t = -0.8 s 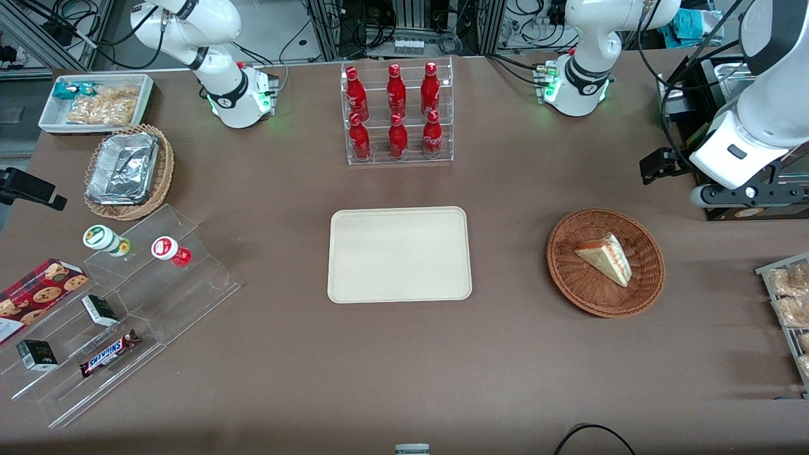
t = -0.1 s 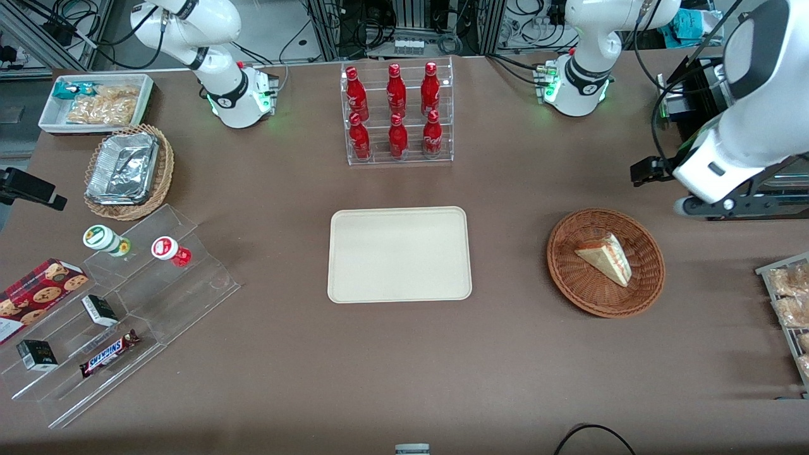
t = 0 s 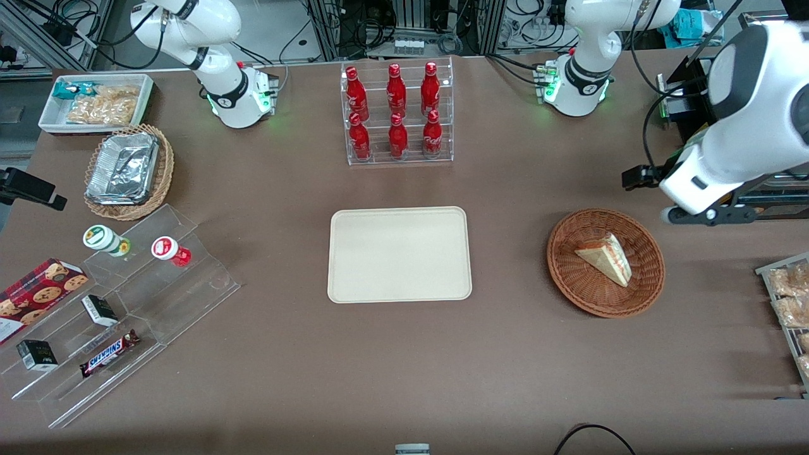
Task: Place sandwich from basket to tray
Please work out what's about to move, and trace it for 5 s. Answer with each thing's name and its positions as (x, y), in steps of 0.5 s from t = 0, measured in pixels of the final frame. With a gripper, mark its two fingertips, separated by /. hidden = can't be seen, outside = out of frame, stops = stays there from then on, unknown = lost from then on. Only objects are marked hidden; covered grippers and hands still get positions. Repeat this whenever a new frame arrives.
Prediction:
triangular sandwich: (607, 258) (607, 258) (607, 258) (607, 260) (608, 259) (590, 251) (527, 250) (445, 255) (407, 254) (401, 254) (400, 254)
gripper: (631, 186)/(678, 184) (617, 214)/(658, 209) (607, 253)/(631, 230) (601, 265)/(617, 238) (602, 253)/(608, 241) (600, 240)/(604, 234) (525, 228)/(530, 225) (443, 237)/(448, 236) (404, 236)/(409, 235) (399, 237)/(405, 235) (386, 237)/(411, 231)

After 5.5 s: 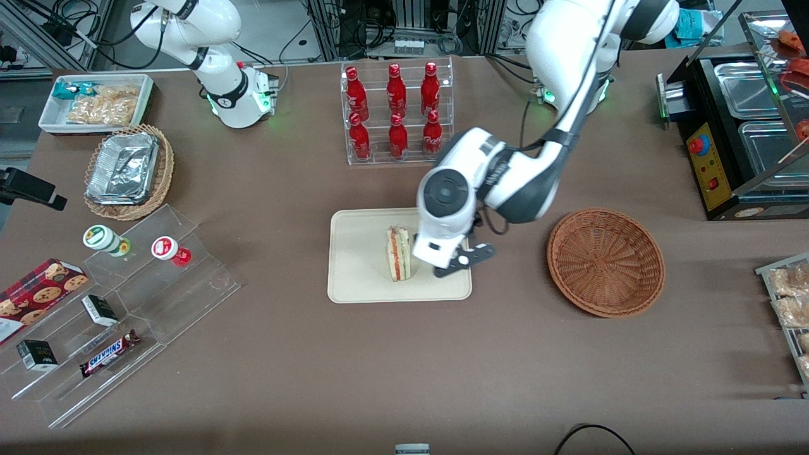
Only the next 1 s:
gripper: (432, 245)/(467, 230) (503, 238)/(542, 226) (559, 206)/(602, 199)

